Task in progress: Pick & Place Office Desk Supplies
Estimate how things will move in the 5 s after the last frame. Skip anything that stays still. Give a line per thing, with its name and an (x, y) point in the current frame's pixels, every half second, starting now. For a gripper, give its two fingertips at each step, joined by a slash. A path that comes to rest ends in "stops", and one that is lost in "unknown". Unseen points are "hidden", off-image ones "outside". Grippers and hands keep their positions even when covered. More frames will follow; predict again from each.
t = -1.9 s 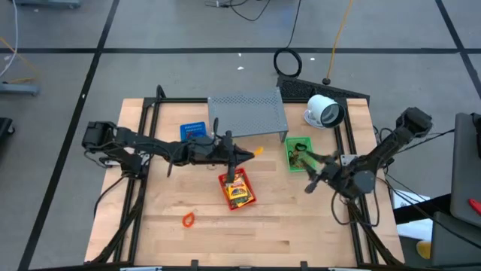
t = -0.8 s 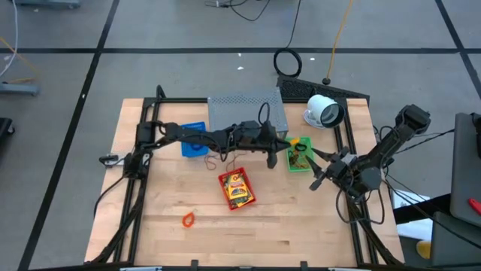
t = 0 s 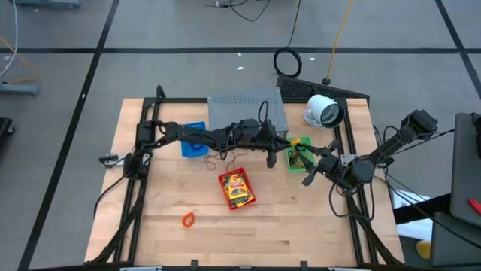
yellow-orange coiled cable: (294, 142) (286, 142) (261, 150) (235, 149) (206, 135) (230, 154) (212, 146) hidden (192, 138) (189, 138) (191, 146)
robot's left gripper: (290, 143)/(291, 145) (283, 144)/(283, 145) (261, 148)/(261, 148) (233, 157)/(233, 157) (206, 140)/(206, 140) (225, 155)/(225, 155) (208, 150)/(208, 150) (196, 141)/(196, 141) (193, 139)/(197, 144) (186, 135)/(193, 143) (186, 137)/(193, 144)
robot's right gripper: (297, 151)/(301, 145) (298, 160)/(302, 153) (294, 171)/(296, 163) (287, 175)/(289, 167) (286, 174)/(287, 166) (286, 175)/(287, 167) (286, 175)/(287, 167) (282, 174)/(283, 166) stops

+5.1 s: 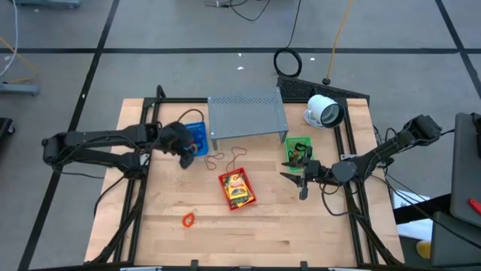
robot's left gripper: (190, 145)/(196, 153) (208, 161)/(210, 172) (208, 164)/(214, 175) (206, 168)/(214, 176) (209, 171)/(217, 177) (211, 166)/(219, 172) (213, 170)/(214, 170) (215, 171)/(215, 171) (219, 167)/(219, 167) (218, 175)/(219, 179) (213, 164)/(216, 173)

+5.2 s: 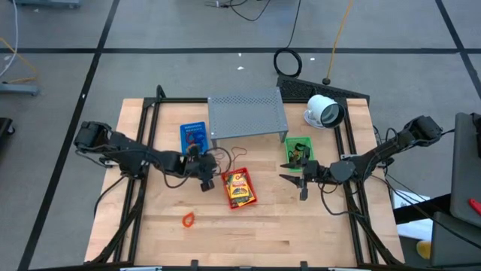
thin red wire: (213, 161) (213, 161) (214, 160) (215, 160) (224, 159) (239, 158) (253, 157) (264, 164) (275, 171) (283, 175) (284, 175)
robot's left gripper: (213, 162)/(216, 171) (214, 162)/(217, 170) (216, 167)/(218, 171) (218, 165)/(218, 165) (222, 159)/(222, 159) (240, 151)/(240, 151) (252, 154)/(252, 154) (264, 161)/(264, 161) (276, 167)/(276, 167) (288, 174)/(288, 174) (286, 173)/(286, 173)

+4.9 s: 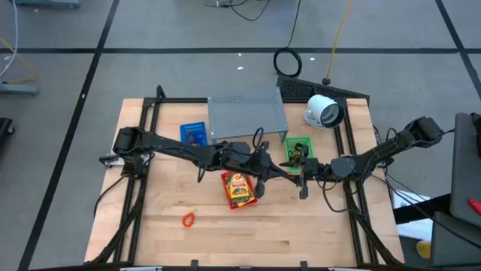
thin red wire: (284, 175) (283, 175) (283, 174) (286, 172) (298, 159) stops
robot's left gripper: (287, 173)/(287, 173) (286, 173)/(286, 173) (285, 172)/(285, 175) (278, 157)/(278, 169) (266, 152)/(267, 165) (262, 155)/(264, 167) (261, 158)/(263, 170) (246, 171)/(245, 183) (205, 190)/(204, 203) (196, 203)/(199, 215) (192, 210)/(196, 222)
robot's right gripper: (278, 173)/(279, 165) (278, 170)/(278, 169) (278, 169)/(278, 169) (283, 161)/(283, 161) (298, 150)/(298, 150) (301, 149)/(303, 147) (301, 160)/(305, 154) (286, 174)/(286, 167) (282, 193)/(280, 184) stops

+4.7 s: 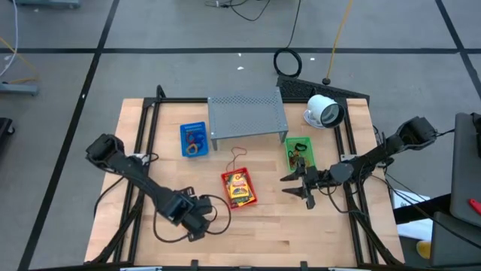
robot's left gripper: (197, 208)/(200, 220) (186, 207)/(191, 218) (193, 209)/(199, 220) (194, 212)/(197, 218) (196, 215)/(196, 215) (211, 210)/(211, 210) (230, 184)/(230, 185) (207, 148)/(207, 148) (190, 133)/(190, 133) (191, 133)/(191, 133) (195, 130)/(196, 130)

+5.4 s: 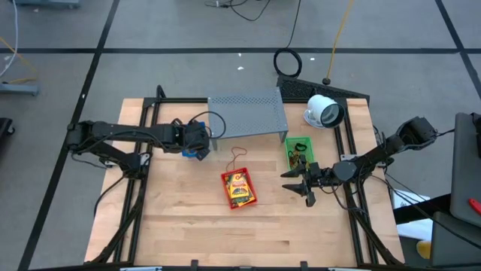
robot's left gripper: (195, 135)/(198, 137) (215, 145)/(218, 152) (186, 167)/(185, 175) (193, 179)/(190, 188) (189, 168)/(187, 176) stops
robot's right gripper: (282, 185)/(280, 177) (282, 185)/(280, 177) (289, 183)/(288, 174) (278, 188)/(277, 178) (284, 180)/(285, 171) (304, 184)/(305, 176) (302, 178)/(304, 170) (302, 171)/(304, 163) (305, 173)/(307, 166) (306, 171)/(306, 171) (308, 168)/(308, 168)

